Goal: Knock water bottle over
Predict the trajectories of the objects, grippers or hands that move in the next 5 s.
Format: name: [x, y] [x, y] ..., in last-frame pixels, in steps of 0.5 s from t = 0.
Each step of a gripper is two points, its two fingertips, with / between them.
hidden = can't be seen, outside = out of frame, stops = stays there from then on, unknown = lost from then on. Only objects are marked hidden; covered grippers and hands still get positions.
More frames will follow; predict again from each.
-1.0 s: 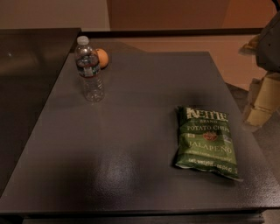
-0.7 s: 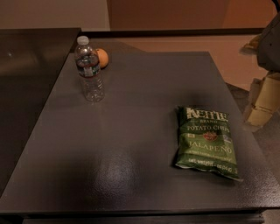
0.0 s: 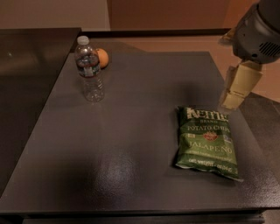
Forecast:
clear plastic water bottle: [89, 70] [89, 70] [89, 70] [89, 70] [89, 70] [89, 70] [89, 70] [89, 70] [89, 70] [89, 70] [98, 62]
robot gripper: [224, 111]/[220, 42] [198, 99]/[196, 37] [175, 94]/[175, 38] [155, 92]/[156, 41] [137, 92]/[138, 44] [120, 92]/[122, 46] [105, 90]/[109, 46] [93, 88]/[97, 45] [83, 84]/[90, 44] [80, 74]/[86, 50] [90, 65]/[94, 44]

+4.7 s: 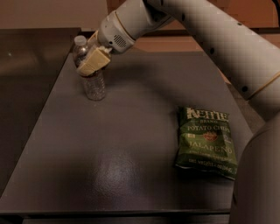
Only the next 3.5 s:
clear plastic water bottle: [89, 70] [103, 58] [127, 54] [150, 57] [160, 67] [157, 76] [154, 81] [153, 84]
robot gripper: [81, 72]/[86, 51] [94, 62]/[97, 41] [119, 60]/[119, 38] [144, 65]/[141, 42] [154, 74]/[149, 52] [153, 84]/[146, 62] [156, 91]/[142, 63] [160, 95]/[141, 60]

